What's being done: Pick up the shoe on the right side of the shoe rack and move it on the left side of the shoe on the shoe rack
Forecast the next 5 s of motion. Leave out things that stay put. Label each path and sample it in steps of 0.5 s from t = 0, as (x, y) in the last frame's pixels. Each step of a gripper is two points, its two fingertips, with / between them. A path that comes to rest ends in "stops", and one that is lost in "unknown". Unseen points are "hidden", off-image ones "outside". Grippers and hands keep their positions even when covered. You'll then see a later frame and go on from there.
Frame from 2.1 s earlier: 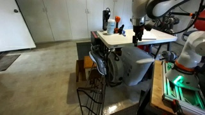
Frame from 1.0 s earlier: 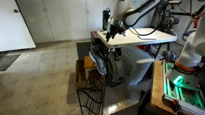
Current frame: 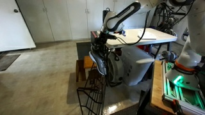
gray running shoe: (99, 55) (99, 55) (98, 56) (99, 56) (100, 56) (100, 55) (100, 53) (102, 50) (105, 46) (111, 52) (111, 57)
gripper: (101, 47)/(95, 47) (100, 49)/(94, 48) (98, 50)/(95, 49) (97, 50)/(95, 50) (96, 50)/(95, 50) (96, 49)/(95, 49) (97, 46)/(96, 46) (97, 44)/(96, 44) (101, 39)/(100, 40) (106, 45)/(105, 45) (108, 46)/(107, 47)

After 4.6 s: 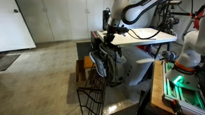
gray running shoe: (112, 53) (111, 57) (108, 62) (101, 66) (99, 67) (98, 67) (97, 69) (96, 70) (95, 70) stops
gripper: (107, 46)/(106, 46) (107, 47)/(107, 47) (104, 55)/(103, 55) (99, 59)/(98, 60) (96, 60)/(95, 61) (96, 60)/(95, 60) (95, 62)/(95, 62) (94, 64)/(94, 64) (94, 64)/(94, 65) (94, 63)/(93, 64) (95, 61)/(93, 63)

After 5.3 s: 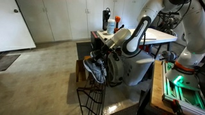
gripper: (95, 61)/(93, 63) (95, 59)/(92, 61) (97, 58)/(94, 60) (98, 57)/(94, 60) (102, 54)/(97, 56) (104, 51)/(98, 50) (107, 53)/(100, 51) (104, 56)/(97, 54) stops

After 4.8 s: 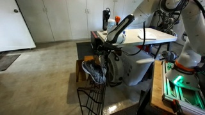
gripper: (105, 55)/(98, 54) (105, 55)/(98, 53) (107, 56)/(100, 54) (106, 56)/(99, 55) (104, 58)/(100, 57) (103, 58)/(101, 58) stops

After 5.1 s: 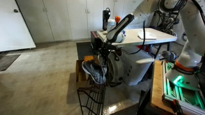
gray running shoe: (101, 63) (102, 62) (102, 62) (100, 61) (99, 61) (99, 61) (98, 62) (96, 63) (95, 63) (97, 63) (97, 63)
gripper: (101, 57)/(101, 57) (100, 56)/(100, 56) (100, 56)/(99, 56) (98, 56)/(97, 56) (97, 56)/(97, 56) (96, 57)/(96, 58) (95, 59)/(95, 59) (94, 61)/(94, 61) (93, 61)/(93, 61) (94, 60)/(93, 62) (96, 58)/(95, 63)

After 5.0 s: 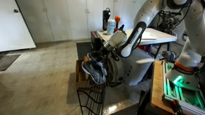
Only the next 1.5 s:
gripper: (96, 58)/(95, 63) (98, 57)/(97, 62) (99, 56)/(99, 61) (103, 54)/(102, 60)

